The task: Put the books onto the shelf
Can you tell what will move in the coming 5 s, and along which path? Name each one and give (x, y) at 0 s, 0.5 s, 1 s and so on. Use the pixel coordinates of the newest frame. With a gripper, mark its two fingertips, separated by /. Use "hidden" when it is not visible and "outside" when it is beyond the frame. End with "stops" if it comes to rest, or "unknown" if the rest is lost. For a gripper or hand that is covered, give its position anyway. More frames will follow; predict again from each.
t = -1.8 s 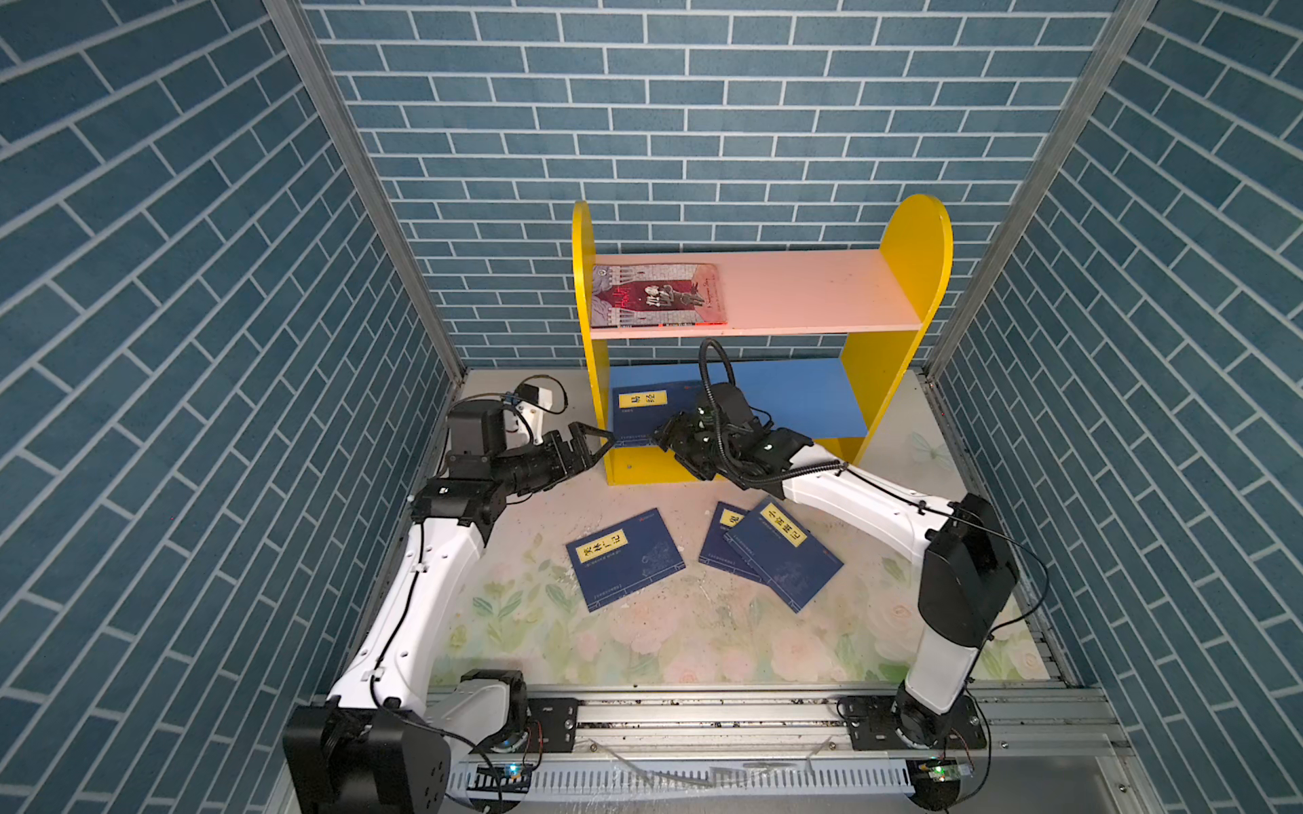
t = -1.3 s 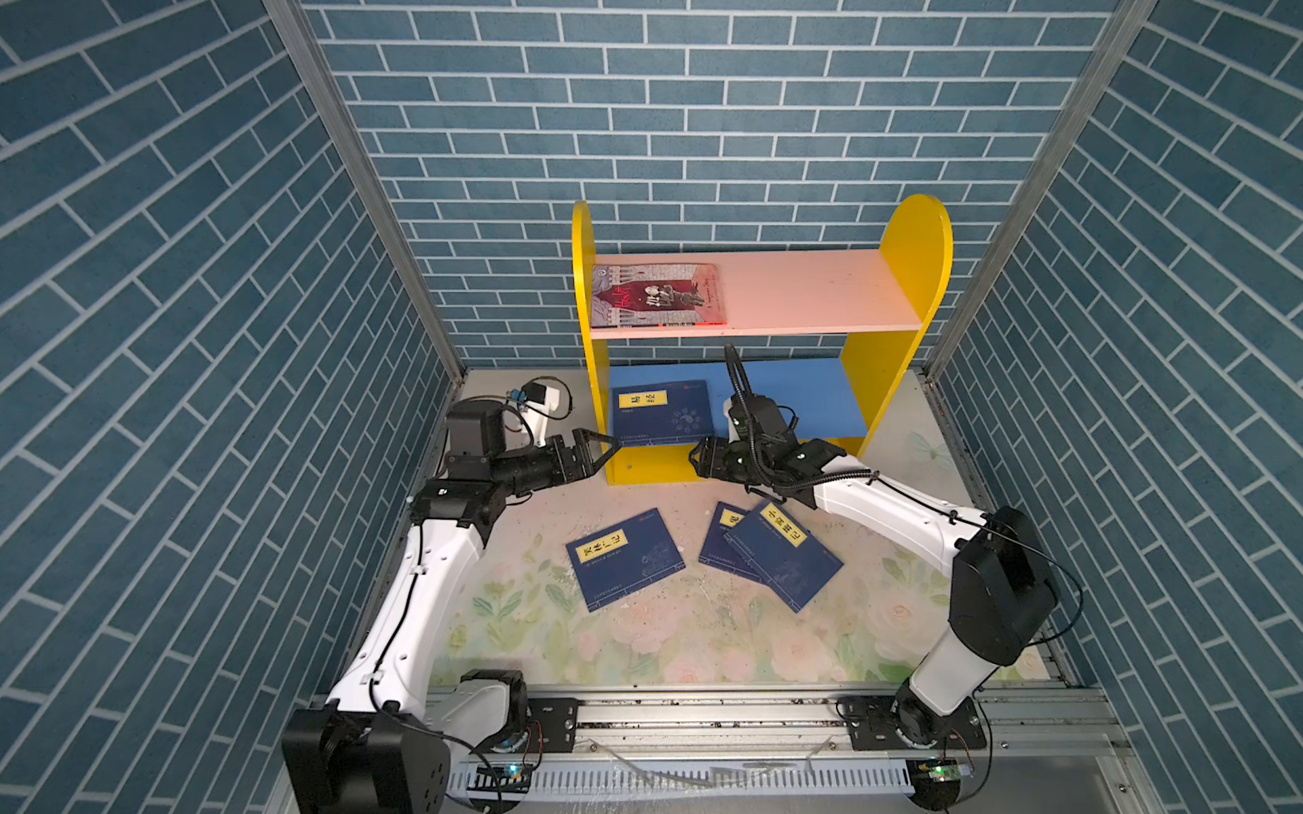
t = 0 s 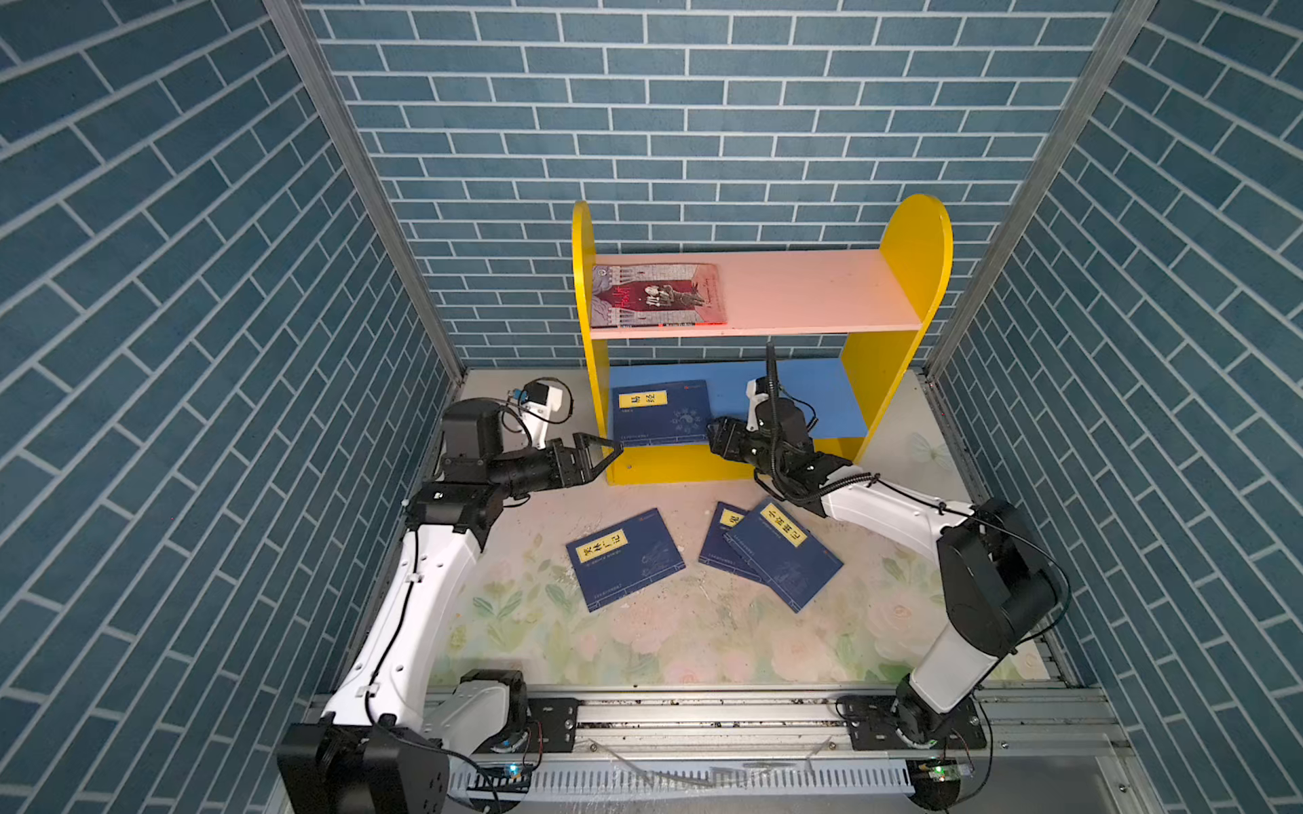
robot's left gripper: (591, 454)/(622, 447) (590, 454)/(622, 448) (590, 454)/(621, 449) (590, 454)/(621, 449) (587, 447)/(619, 443) (580, 449)/(616, 449) (593, 459)/(624, 463) (605, 460)/(633, 467) (605, 456)/(633, 463) (632, 475)/(659, 485) (699, 524)/(724, 547)
robot's right gripper: (706, 424)/(733, 429) (691, 414)/(717, 419) (684, 415)/(708, 420) (681, 416)/(704, 421) (690, 417)/(718, 423) (744, 445)/(774, 453) (807, 531)/(838, 554) (825, 583)/(849, 617) (814, 562)/(831, 595) (815, 553)/(827, 582) (818, 559)/(830, 582)

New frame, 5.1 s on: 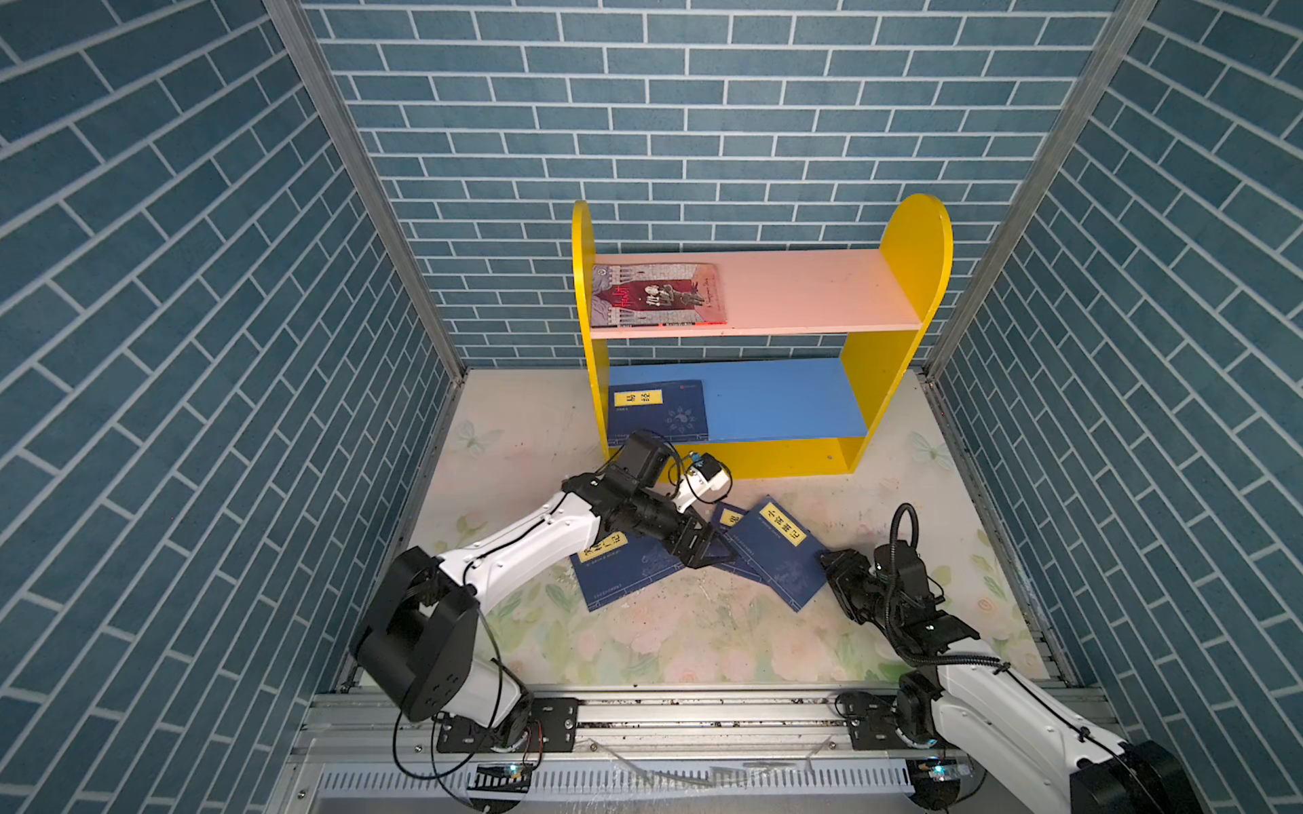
robot's left gripper: (710, 531)/(735, 556) (723, 522)/(755, 550) (729, 523)/(763, 545) (736, 522)/(770, 542) (738, 525)/(772, 545) (737, 512)/(771, 535) (733, 522)/(767, 544) (734, 525)/(768, 547) (741, 534)/(773, 555) stops

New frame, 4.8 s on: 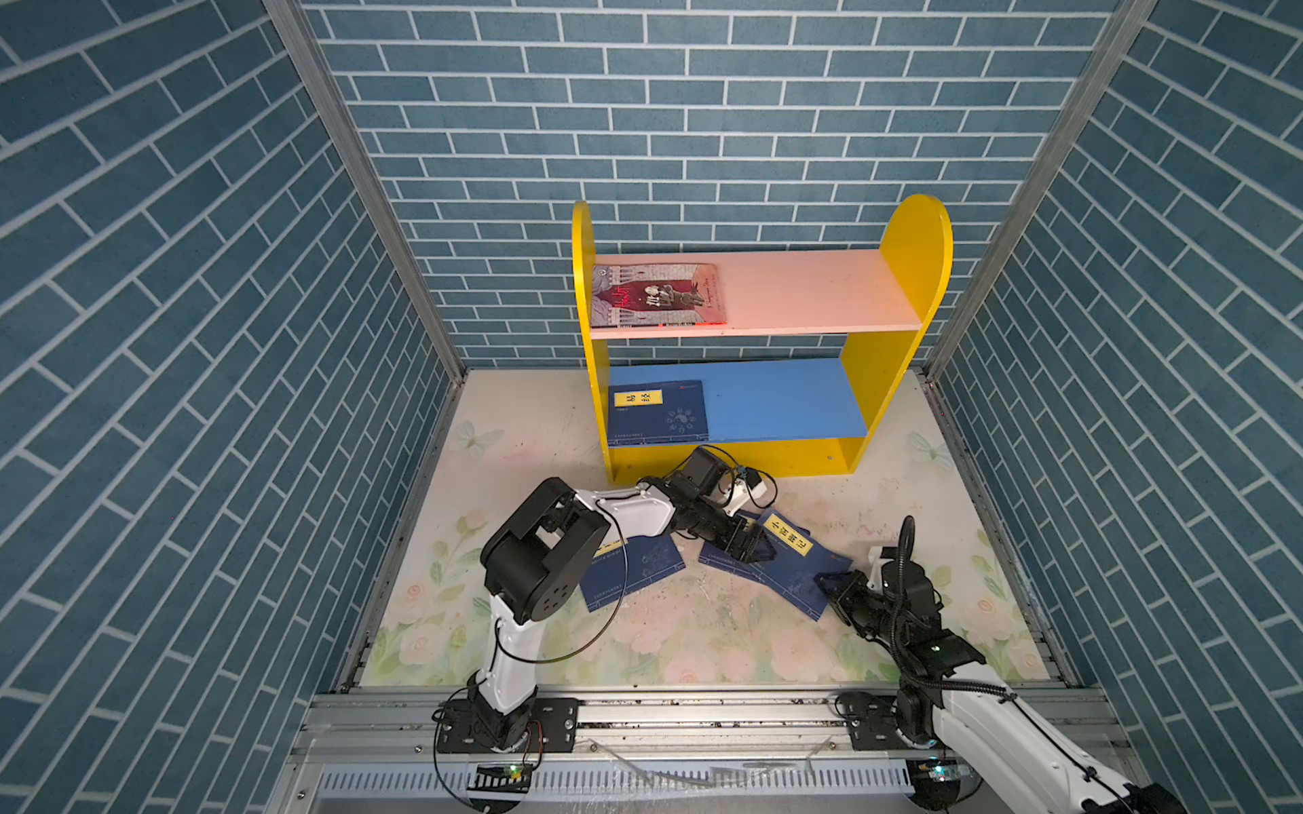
navy book with long yellow label: (792, 562) (790, 560) (772, 545) (763, 497) (741, 454) (728, 442) (715, 440) (712, 435) (706, 433) stops
robot's left gripper: (745, 540)/(775, 557) (740, 511)/(771, 536) (704, 500)/(740, 518) (688, 511)/(717, 507) (696, 513)/(721, 516) (698, 496)/(728, 497) (693, 480)/(714, 473) (691, 467)/(706, 455) (694, 459)/(700, 451) (686, 458)/(693, 448) (683, 451)/(685, 447)
robot's right gripper: (815, 579)/(819, 585) (816, 572)/(817, 574) (805, 549)/(806, 552) (794, 500)/(795, 502) (776, 458)/(777, 460) (756, 443)/(756, 445) (746, 444)/(747, 446) (742, 443)/(742, 445) (738, 442)/(738, 444) (736, 444)/(737, 446) (730, 444)/(731, 452)

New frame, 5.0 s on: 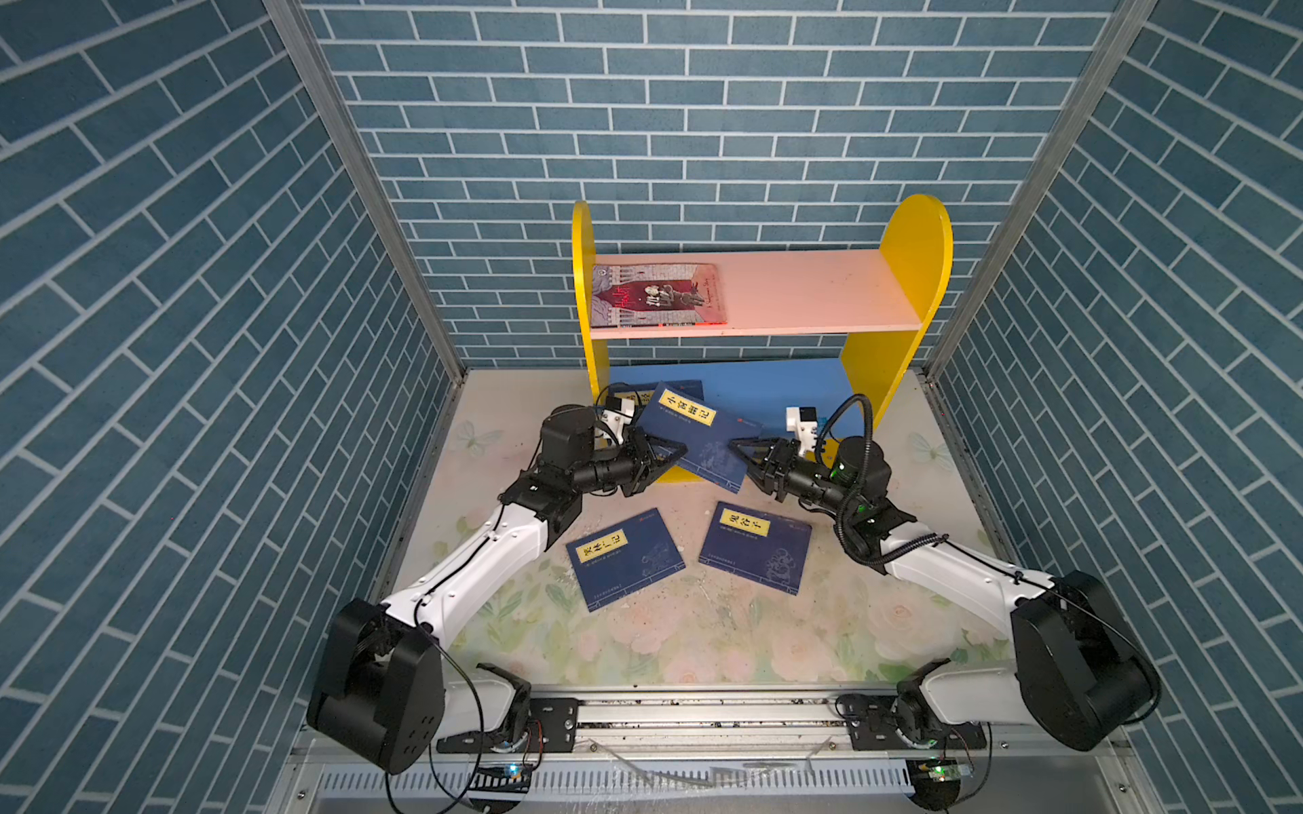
navy book with long yellow label: (700, 435) (675, 422) (677, 419) (678, 417) (678, 415) (673, 414) (674, 415) (682, 413) (683, 411) (663, 409) (659, 409)
robot's left gripper: (683, 451)/(685, 447) (665, 438)/(667, 434) (667, 433)/(669, 429) (668, 432)/(669, 428) (667, 432)/(669, 428) (665, 432)/(666, 428) (663, 434)/(664, 430) (653, 462)/(663, 439) (615, 476)/(630, 453) (595, 446)/(607, 423) (595, 441)/(606, 418)
robot's right gripper: (730, 444)/(731, 452) (756, 462)/(760, 477) (699, 467)/(706, 481) (700, 446)/(704, 460) (703, 444)/(705, 452) (705, 436)/(707, 446) (705, 434)/(705, 437) (714, 431)/(714, 433) (718, 419)/(718, 421) (695, 418)/(696, 420) (695, 415)/(696, 417)

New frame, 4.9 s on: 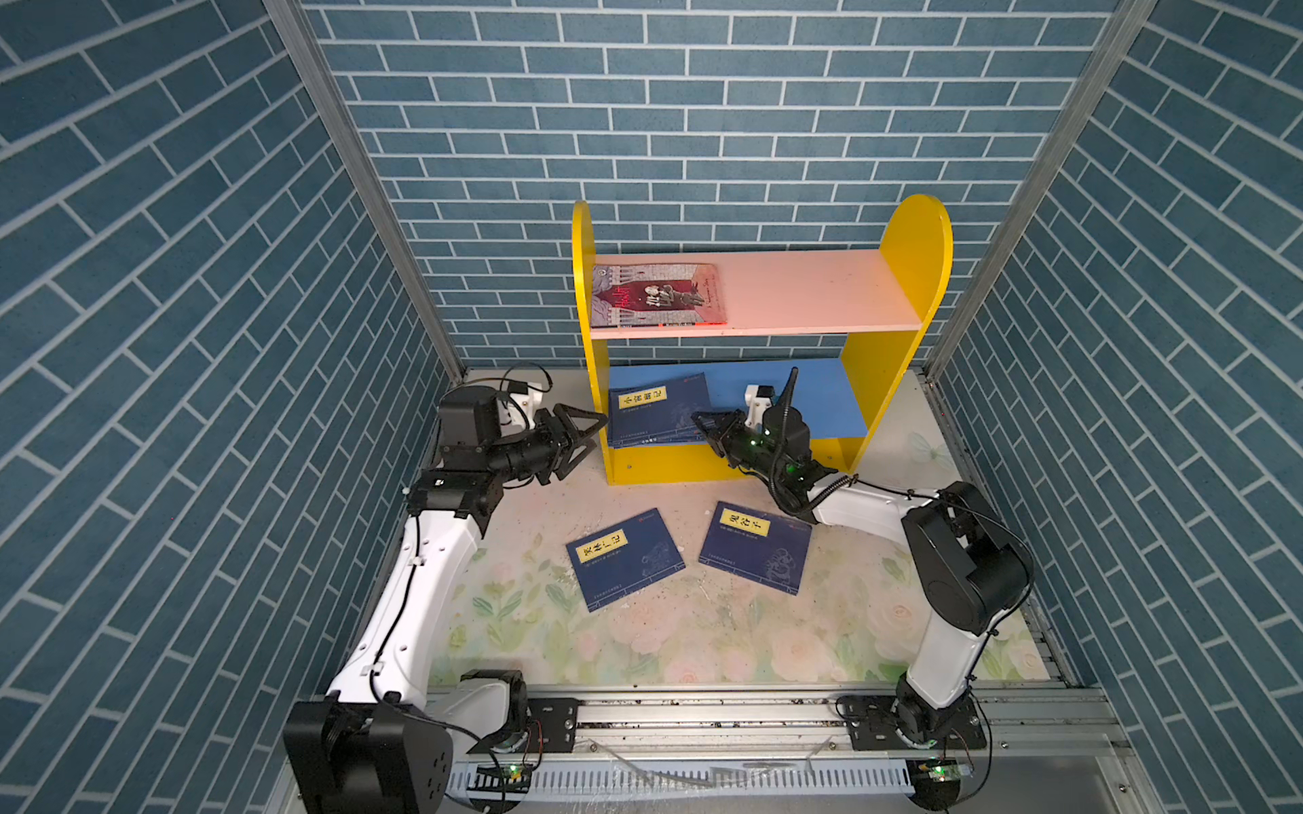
robot's right gripper: (695, 415)/(696, 417) (688, 409)/(689, 412) (686, 413)/(687, 416) (685, 414)/(691, 426) (688, 418)/(700, 435) (696, 427)/(710, 443) (693, 423)/(706, 439) (694, 421)/(706, 437) (699, 425)/(713, 442) (694, 421)/(707, 438) (689, 421)/(701, 436)

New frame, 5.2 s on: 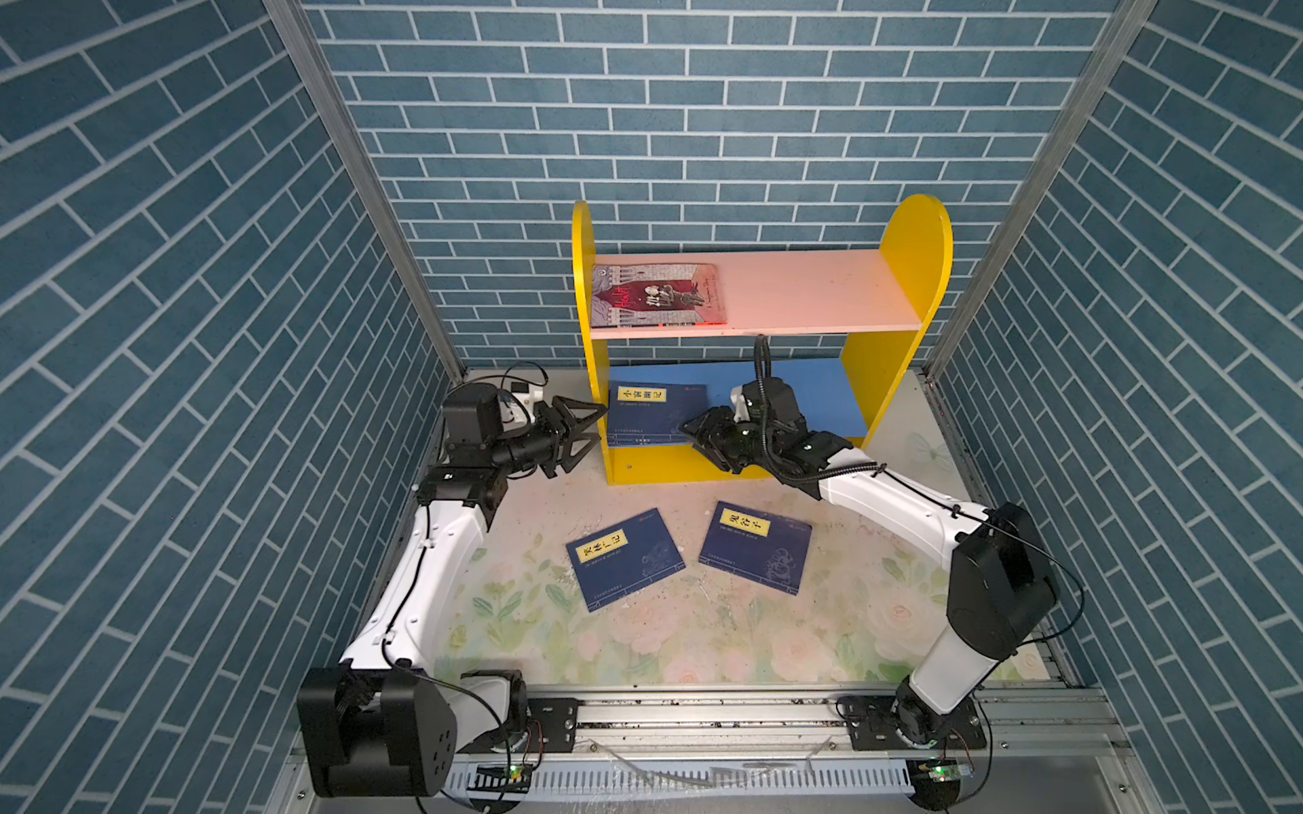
robot's left gripper: (599, 434)/(605, 408) (597, 433)/(603, 407) (596, 433)/(602, 407) (595, 431)/(601, 405) (594, 431)/(599, 404) (590, 439)/(597, 412) (573, 549)/(599, 517) (557, 593)/(595, 558) (552, 594)/(593, 562) (569, 584)/(605, 552) (578, 580)/(611, 548)
robot's right gripper: (680, 427)/(693, 442) (673, 442)/(686, 457) (674, 428)/(687, 443) (675, 429)/(688, 444) (676, 425)/(688, 440) (682, 437)/(694, 452) (705, 505)/(723, 517) (689, 525)/(709, 531) (676, 525)/(698, 529) (671, 536)/(693, 539) (664, 553)/(687, 557)

